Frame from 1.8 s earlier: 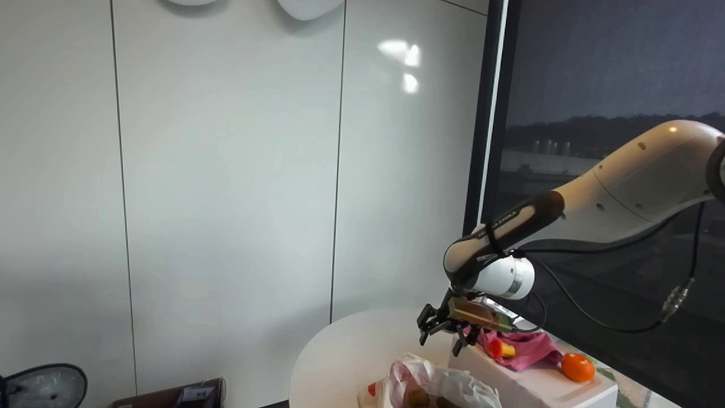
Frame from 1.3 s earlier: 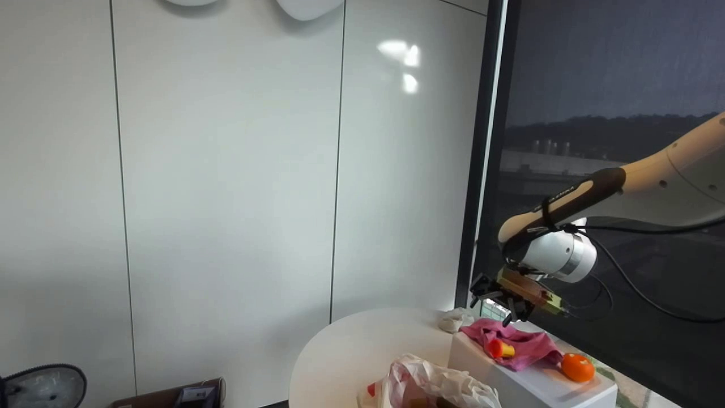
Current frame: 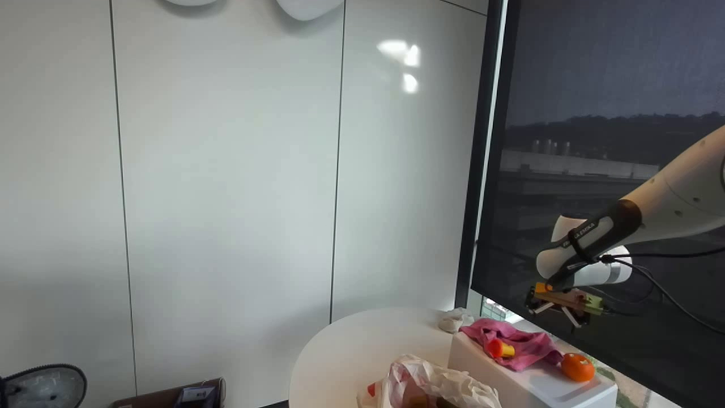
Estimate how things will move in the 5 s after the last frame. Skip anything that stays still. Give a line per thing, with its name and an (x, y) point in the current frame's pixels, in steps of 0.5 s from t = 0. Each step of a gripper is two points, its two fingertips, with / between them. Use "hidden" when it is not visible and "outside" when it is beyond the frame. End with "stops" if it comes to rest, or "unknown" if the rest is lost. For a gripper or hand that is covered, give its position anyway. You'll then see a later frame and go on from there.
orange fruit: (578, 367) (578, 367) (578, 367) (578, 367) (580, 367) (574, 338) (531, 306) (493, 336) (459, 388) (456, 394) (458, 394)
gripper: (571, 331)/(536, 321) (589, 342)/(553, 331) (601, 353)/(564, 341) (602, 363)/(565, 350) (599, 376)/(567, 364) (592, 350)/(563, 337) (549, 302)/(522, 291) (496, 332)/(468, 322) (471, 389)/(442, 384) outside (464, 376)/(439, 376)

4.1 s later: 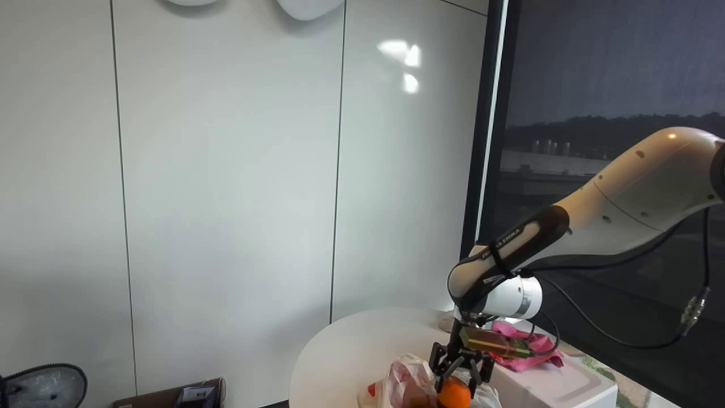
yellow tub with red lid: (502, 349) (502, 349) (502, 349) (502, 349) (502, 349) (502, 349) (500, 348) (499, 346) (501, 333) (503, 321) (511, 322)
gripper: (468, 396)/(439, 391) outside (467, 373)/(440, 373) (476, 364)/(448, 359) (507, 324)/(477, 310) (527, 325)/(499, 308) (519, 348)/(496, 331) (512, 352)/(501, 343) (515, 337)/(506, 330) (517, 327)/(504, 320) (513, 319)/(499, 313)

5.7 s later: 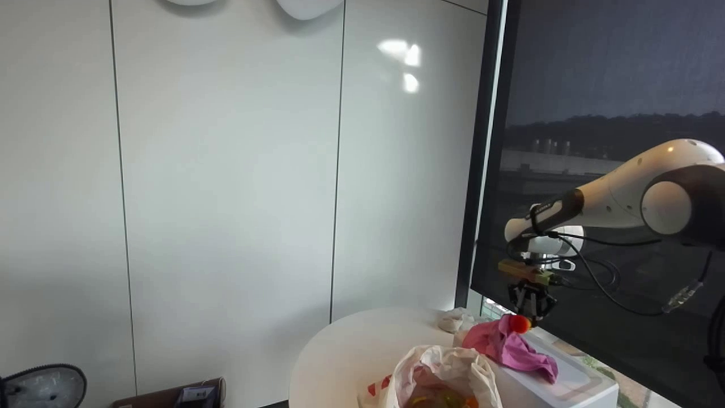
yellow tub with red lid: (521, 324) (520, 349) (522, 352) (522, 352) (522, 352) (523, 352) (524, 352) (524, 351) (521, 351) (524, 355) (527, 360)
gripper: (535, 326)/(522, 320) (537, 352)/(524, 346) (550, 344)/(523, 332) (557, 345)/(527, 334) (552, 356)/(519, 347) (548, 361)/(516, 351) (545, 360)/(513, 349) (540, 360)/(510, 347) (532, 354)/(515, 346) (539, 350)/(521, 343) (549, 365)/(522, 355)

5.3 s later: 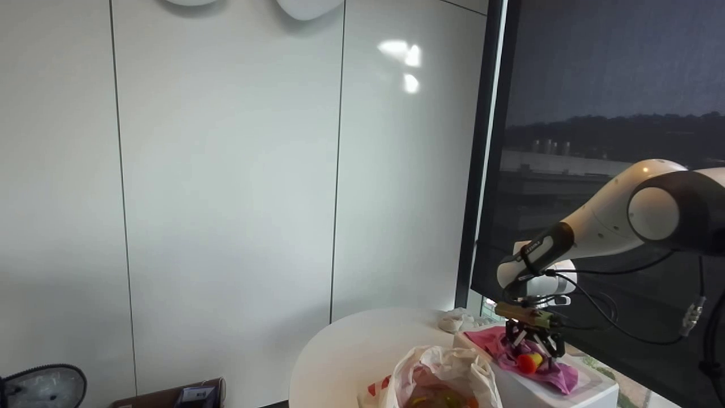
yellow tub with red lid: (529, 363) (530, 364) (526, 358) (521, 350) (504, 355) (464, 385) (453, 402) stops
gripper: (552, 368)/(521, 358) (547, 368)/(520, 359) (542, 367)/(523, 360) (556, 345)/(534, 342) (517, 356)/(496, 352) (472, 390)/(453, 386) (487, 378)/(457, 369) (518, 320)/(488, 305) (520, 327)/(494, 312) (528, 331)/(501, 321) (534, 343)/(506, 337)

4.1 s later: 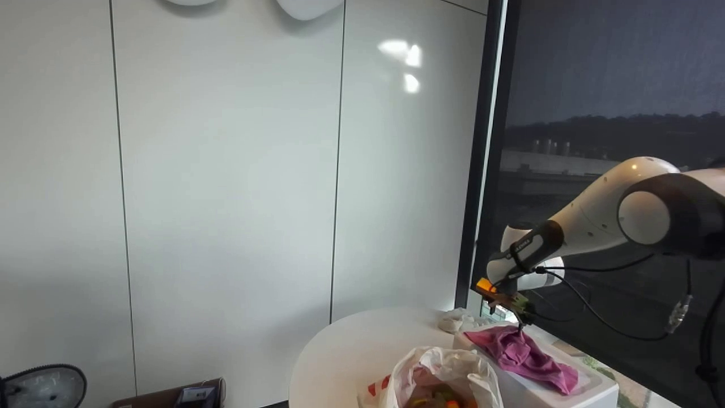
pink cloth: (522, 357) (522, 357) (522, 357) (525, 358) (527, 359) (526, 357) (523, 338) (509, 311) (481, 310) (450, 336) (432, 356)
gripper: (520, 328)/(494, 314) (530, 333)/(503, 324) (535, 345)/(507, 338) (539, 359)/(511, 350) (531, 360)/(515, 354) (522, 354)/(518, 352) (520, 325)/(515, 323) (513, 291)/(508, 288) (492, 294)/(487, 291) (449, 326)/(444, 323) (441, 345)/(437, 341)

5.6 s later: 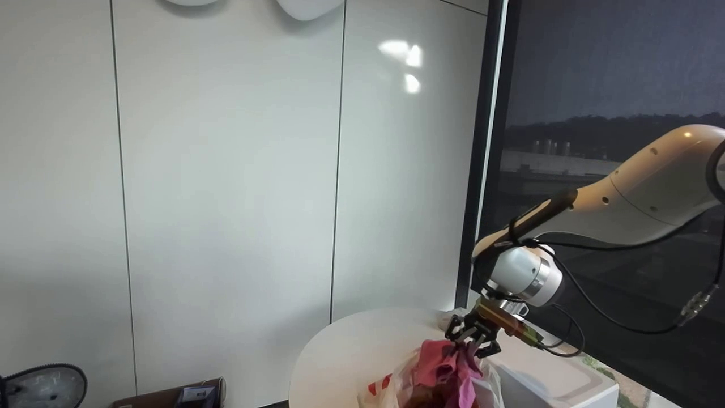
pink cloth: (447, 371) (453, 386) (446, 390) (437, 390) stops
gripper: (460, 363)/(455, 360) (469, 384)/(464, 381) (454, 392)/(448, 390) (441, 392)/(436, 390) (442, 403)/(437, 402) (452, 400)/(436, 395) (475, 360)/(444, 348) (496, 370)/(462, 360) outside outside outside

